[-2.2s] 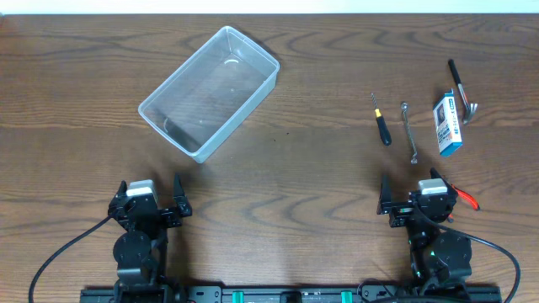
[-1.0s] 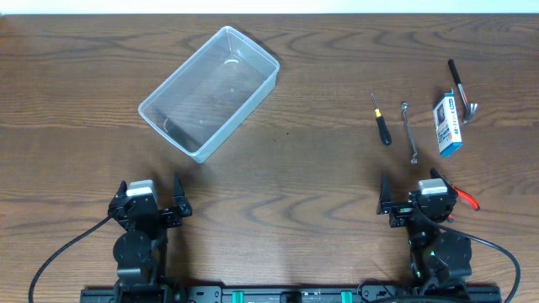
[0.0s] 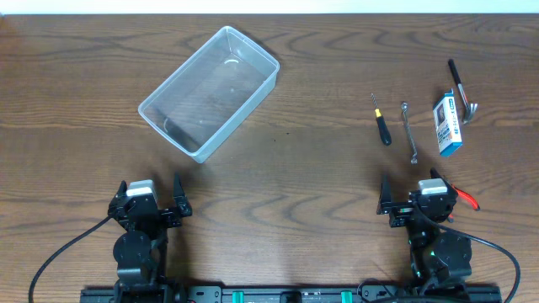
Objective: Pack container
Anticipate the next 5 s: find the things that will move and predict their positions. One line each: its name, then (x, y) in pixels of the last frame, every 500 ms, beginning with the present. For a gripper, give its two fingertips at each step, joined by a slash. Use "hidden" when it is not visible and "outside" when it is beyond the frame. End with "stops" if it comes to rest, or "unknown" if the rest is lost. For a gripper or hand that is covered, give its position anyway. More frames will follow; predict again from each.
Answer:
robot's left gripper: (131, 180)/(176, 174) (131, 180)/(176, 174) (131, 180)/(176, 174) (131, 180)/(176, 174) (131, 180)/(176, 174) (131, 180)/(176, 174) (133, 176)/(178, 171) (85, 85)/(145, 80) (76, 51)/(141, 48) (107, 88)/(161, 83) (145, 101)/(187, 94)
robot's right gripper: (383, 174)/(430, 169) (383, 174)/(430, 169) (383, 174)/(430, 169) (383, 174)/(430, 169) (383, 174)/(430, 169) (383, 174)/(430, 169) (383, 174)/(430, 169) (385, 171)/(432, 166) (404, 97)/(461, 92) outside (314, 15)/outside

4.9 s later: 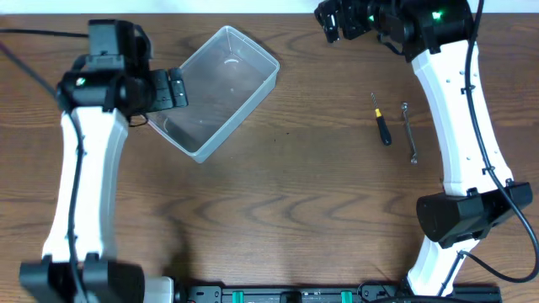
clear plastic container: (210, 93) (210, 93) (210, 93) (210, 93) (210, 94) (211, 96) (213, 97) (223, 100) (233, 104) (245, 105) (255, 104)
robot's left gripper: (138, 97)/(182, 91) (154, 118)/(190, 105) (160, 129)/(184, 116) (157, 131)/(177, 118) (162, 134)/(181, 122) (165, 132)/(179, 123) (168, 137)/(182, 129) (169, 134)/(180, 127) (175, 134)/(186, 127) (193, 135)/(205, 130) (197, 134)/(209, 130)
robot's right gripper: (316, 14)/outside (284, 39)/(309, 25) (277, 59)/(302, 44) (256, 69)/(280, 50) (259, 79)/(280, 62) (262, 82)/(281, 67) (267, 80)/(287, 65) (281, 83)/(295, 72) (296, 101)/(314, 91) (309, 99)/(328, 91) (326, 94)/(347, 87)

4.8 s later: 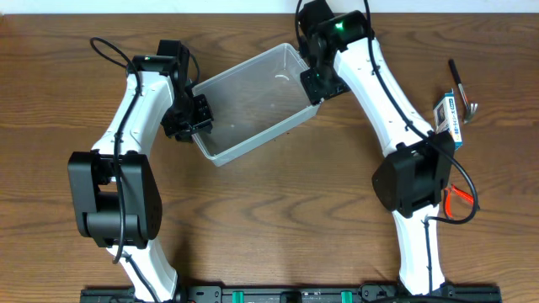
clear plastic container: (253, 104) (257, 103) (260, 105) (263, 110) (265, 114) (273, 117) (282, 118) (286, 117) (289, 116) stops
robot's left gripper: (197, 135)/(209, 130) (197, 131)/(210, 127) (197, 130)/(210, 127) (197, 130)/(210, 127) (197, 132)/(210, 129) (207, 133)/(220, 131) (218, 127)/(230, 126) (222, 116)/(235, 116) (224, 104)/(236, 104) (222, 97)/(239, 98) (136, 77)/(177, 67)
robot's right gripper: (316, 99)/(336, 91) (334, 80)/(354, 74) (314, 74)/(333, 66) (317, 88)/(327, 83) (327, 102)/(327, 102) (334, 118)/(341, 116) (336, 124)/(351, 120) (334, 116)/(353, 112) (327, 119)/(345, 114) (328, 118)/(347, 113) (366, 75)/(410, 72)

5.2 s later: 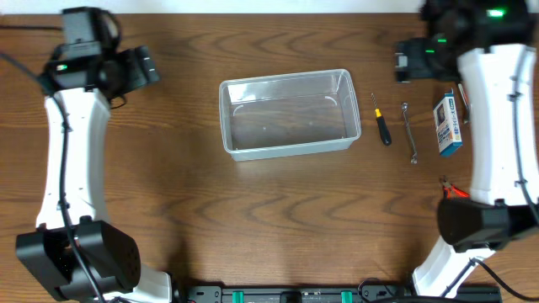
blue and white box: (447, 123) (447, 123) (447, 123) (447, 123) (447, 123) (447, 123) (447, 123) (446, 102) (384, 49) (319, 56) (295, 104)
robot's left gripper: (102, 87)/(144, 71) (88, 100)/(129, 81) stops
robot's right gripper: (410, 73)/(459, 72) (483, 79)/(531, 85) (446, 113)/(482, 114) (435, 129)/(468, 130) (435, 129)/(466, 129) (435, 134)/(459, 135) (439, 139)/(450, 139) (445, 126)/(450, 127) (387, 38)/(393, 35) (317, 79)/(319, 73) (306, 121)/(306, 116)

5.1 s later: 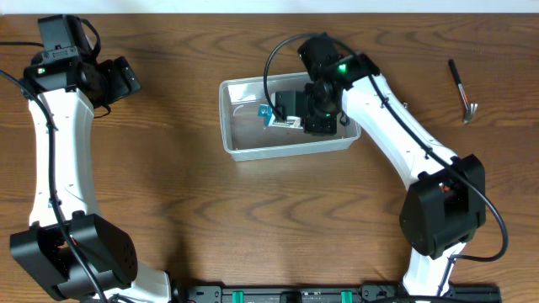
robot's right gripper: (306, 126)/(306, 121) (304, 131)/(304, 125) (302, 141)/(304, 111) (297, 135)/(304, 105) (299, 134)/(306, 105) (305, 119)/(316, 88) (317, 114)/(341, 82) (395, 95)/(436, 84) (411, 103)/(437, 100) (396, 122)/(421, 119) (400, 129)/(409, 127)

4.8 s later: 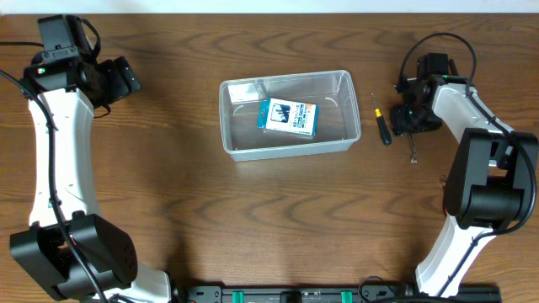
small silver wrench: (409, 132) (408, 133) (419, 102) (383, 51) hidden hidden (301, 137) stops
robot's right gripper: (395, 129)/(415, 126) (405, 128)/(405, 128) (415, 85)/(415, 85) (329, 62)/(329, 62) (297, 113)/(297, 113) (295, 133)/(293, 116) (288, 123)/(298, 98) (355, 81)/(383, 65) (380, 104)/(401, 97) (376, 128)/(396, 122) (377, 136)/(395, 131)

